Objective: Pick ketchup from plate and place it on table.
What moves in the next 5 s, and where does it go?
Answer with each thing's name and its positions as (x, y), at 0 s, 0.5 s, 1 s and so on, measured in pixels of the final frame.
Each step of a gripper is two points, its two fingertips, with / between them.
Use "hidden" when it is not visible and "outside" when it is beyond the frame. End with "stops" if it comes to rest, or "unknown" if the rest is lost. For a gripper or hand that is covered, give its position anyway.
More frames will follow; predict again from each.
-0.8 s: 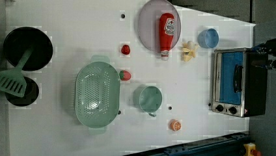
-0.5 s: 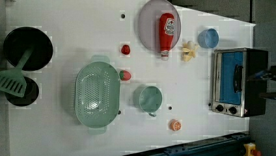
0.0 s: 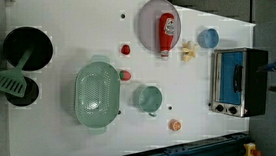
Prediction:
red ketchup bottle: (166, 34) (166, 34) (166, 34) (166, 34) (166, 34) (166, 34) (166, 34) (167, 35) (183, 34) (220, 33) (224, 46)
black robot gripper: (257, 70)/(269, 89) (218, 60)/(232, 74) (195, 53)/(209, 61) (179, 46)/(194, 51) (168, 39)/(181, 42) (162, 36)/(175, 39) (161, 35)/(172, 37) (162, 36)/(172, 38) (178, 34)/(189, 37) (215, 32)/(226, 37) (219, 44)/(230, 50)

